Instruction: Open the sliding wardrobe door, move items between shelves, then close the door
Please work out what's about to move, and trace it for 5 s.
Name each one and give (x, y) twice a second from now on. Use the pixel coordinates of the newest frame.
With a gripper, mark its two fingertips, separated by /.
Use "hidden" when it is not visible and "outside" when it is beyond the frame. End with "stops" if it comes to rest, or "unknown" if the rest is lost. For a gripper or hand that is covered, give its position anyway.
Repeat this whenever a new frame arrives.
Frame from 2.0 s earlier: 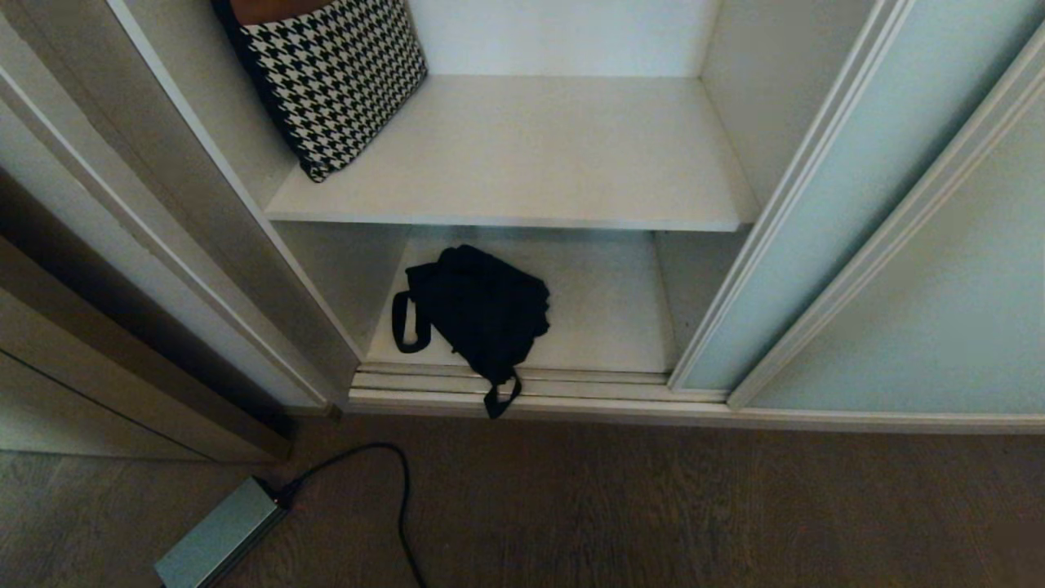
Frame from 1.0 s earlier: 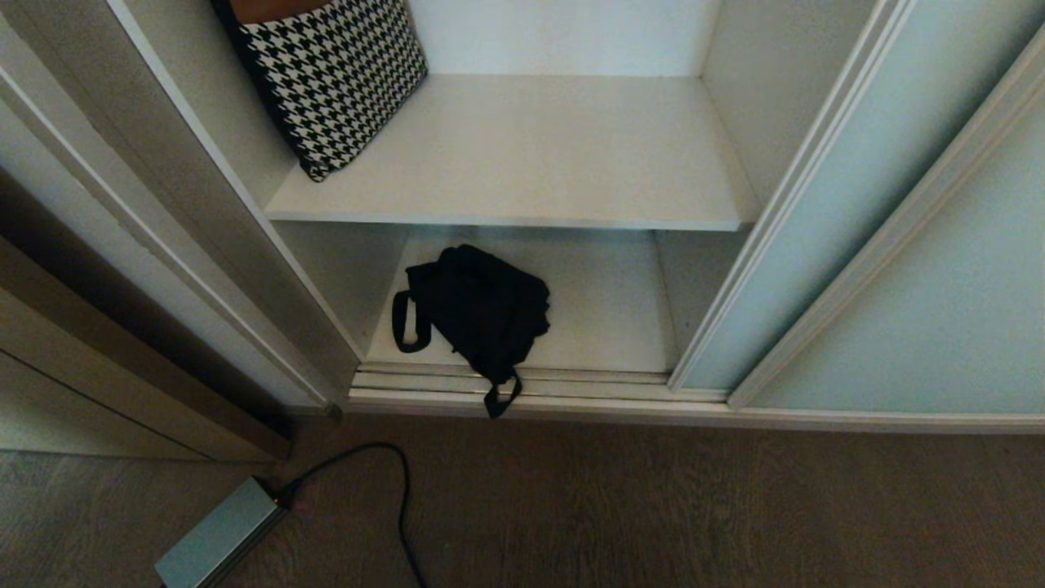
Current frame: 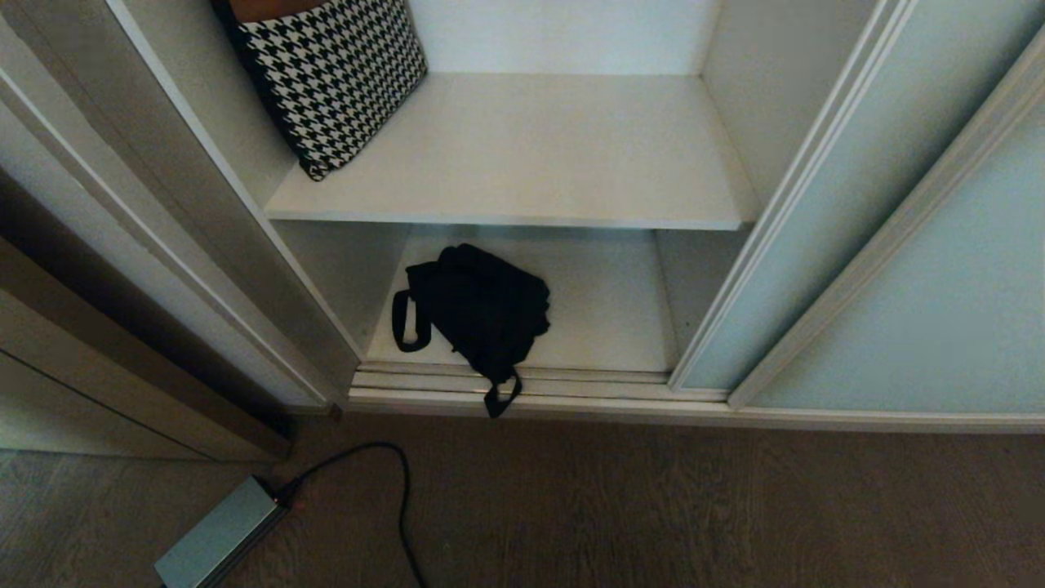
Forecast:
frosted glass sliding wardrobe door: (942, 284) (942, 284) (942, 284) (942, 284) (942, 284) (942, 284) (942, 284) (942, 284) (940, 281) (933, 269) (901, 240)
robot's right gripper: outside outside outside outside (1027, 149)/(1028, 150) (1011, 154)/(1012, 156) (997, 169)/(998, 170) (982, 176)/(983, 177) (958, 182)/(959, 183) (921, 174)/(922, 175) (834, 171)/(835, 172)

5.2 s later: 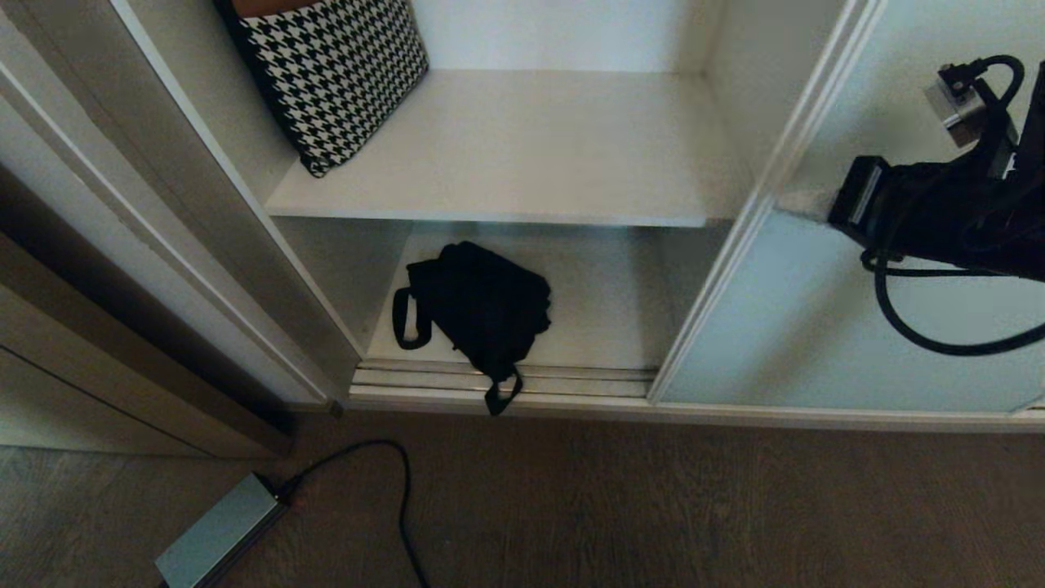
frosted glass sliding wardrobe door: (888, 229) (847, 219) (806, 209) (766, 199) (740, 195) (726, 193) stops
robot's right gripper: (785, 184)/(786, 185) (833, 180)/(834, 181) (989, 157)/(990, 158) outside outside outside outside outside outside outside outside

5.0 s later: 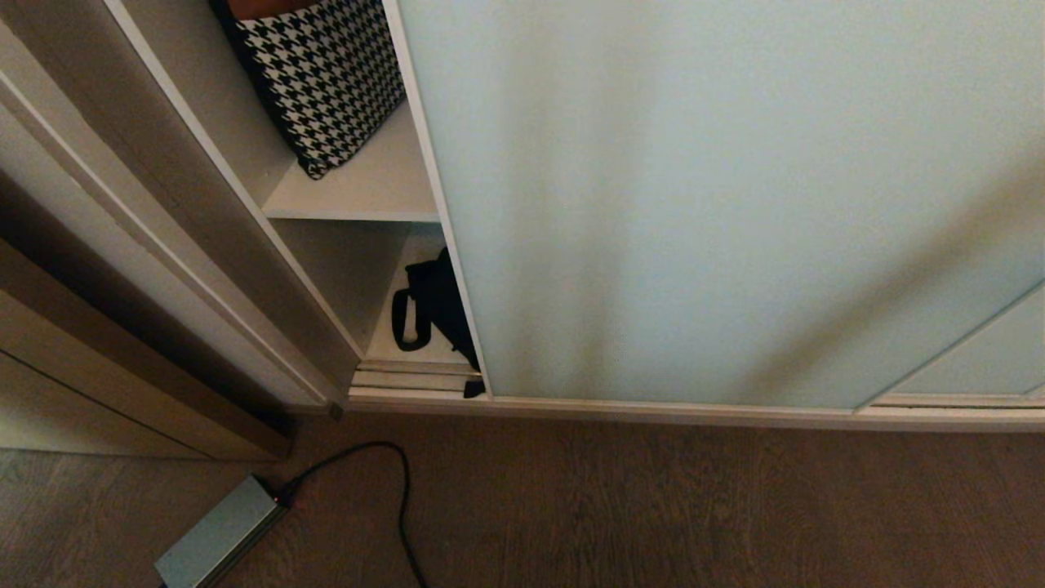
frosted glass sliding wardrobe door: (722, 193) (722, 193) (722, 193) (714, 192) (707, 190) (696, 189) (677, 186) (666, 184) (658, 183) (638, 181) (607, 180)
robot's right gripper: outside outside outside outside outside outside outside (1037, 235)/(1038, 237) (1023, 235)/(1024, 236) (996, 231)/(996, 232) (960, 231)/(961, 232)

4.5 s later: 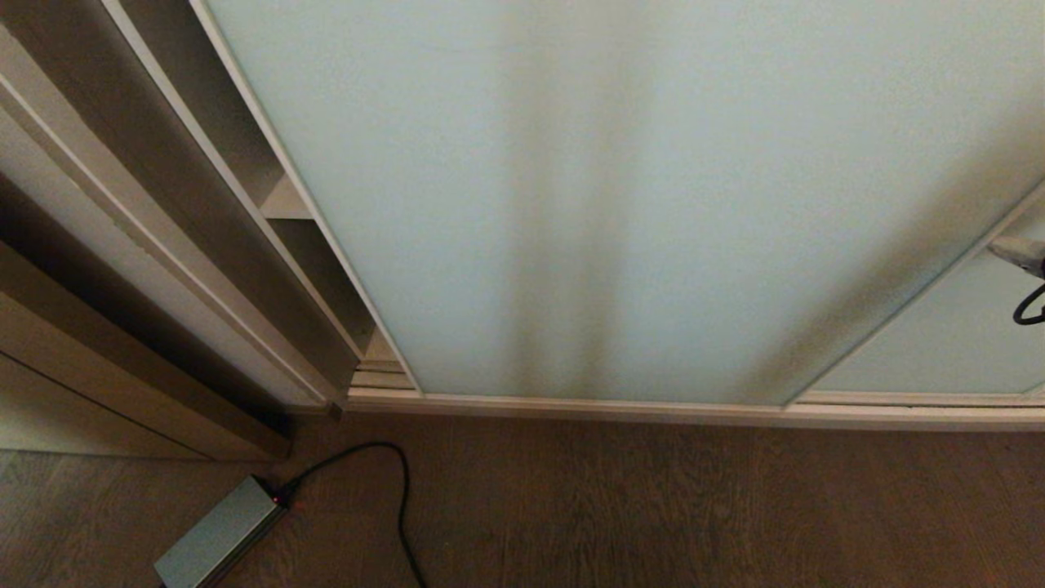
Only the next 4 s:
frosted glass sliding wardrobe door: (637, 181) (605, 179) (573, 178) (545, 176) (527, 175) stops
robot's right gripper: (993, 231)/(993, 233) (958, 230)/(959, 231) (937, 226)/(937, 227) (954, 218)/(954, 219) (975, 240)/(976, 240) (1017, 460)/(1019, 459) outside outside outside

